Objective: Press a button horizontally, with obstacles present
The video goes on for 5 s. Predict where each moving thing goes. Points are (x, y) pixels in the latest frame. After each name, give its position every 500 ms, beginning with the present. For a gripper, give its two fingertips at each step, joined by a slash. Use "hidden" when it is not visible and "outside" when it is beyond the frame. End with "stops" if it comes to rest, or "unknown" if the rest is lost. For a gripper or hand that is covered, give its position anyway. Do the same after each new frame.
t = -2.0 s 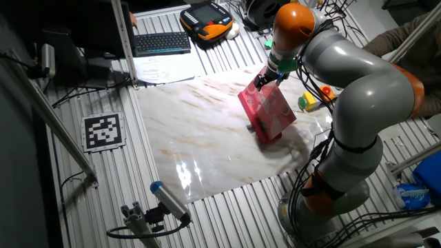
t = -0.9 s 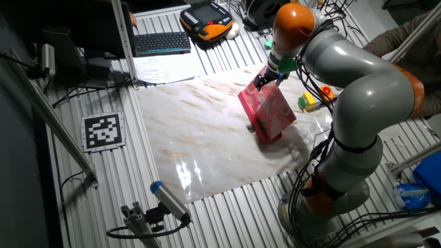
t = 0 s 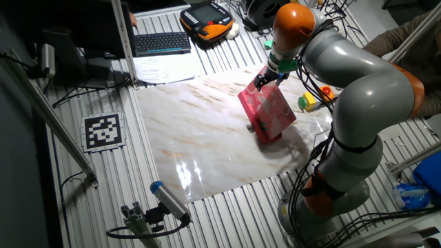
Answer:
gripper: (258, 89)/(276, 85) (261, 91)/(273, 86) (264, 90)/(269, 88) (267, 89)/(267, 89) (267, 89)/(267, 89) (266, 89)/(266, 89) (266, 89)/(266, 89) (270, 86)/(270, 86) (280, 80)/(280, 80) (287, 76)/(287, 76) (290, 75)/(290, 75)

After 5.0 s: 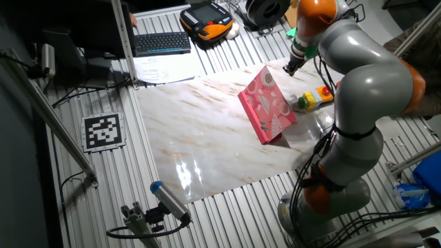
gripper: (290, 75)/(290, 75) (290, 75)/(290, 75) (290, 76)/(290, 76) (291, 86)/(291, 86) (290, 90)/(290, 90) (290, 92)/(290, 92) (290, 92)/(290, 92) (290, 92)/(290, 92) (291, 96)/(291, 96) (291, 100)/(291, 100) (295, 101)/(295, 101)

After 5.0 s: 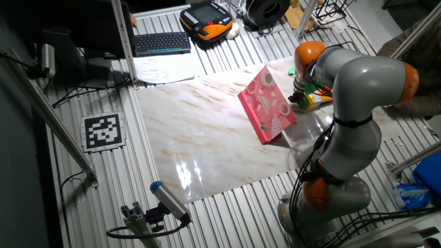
gripper: (296, 102)/(296, 102) (297, 102)/(297, 102) (299, 101)/(299, 101) (294, 101)/(294, 101) (292, 97)/(292, 97) (293, 92)/(293, 92) (293, 91)/(293, 91) (294, 91)/(294, 91) (293, 91)/(293, 91) (291, 90)/(291, 90) (286, 88)/(286, 88)

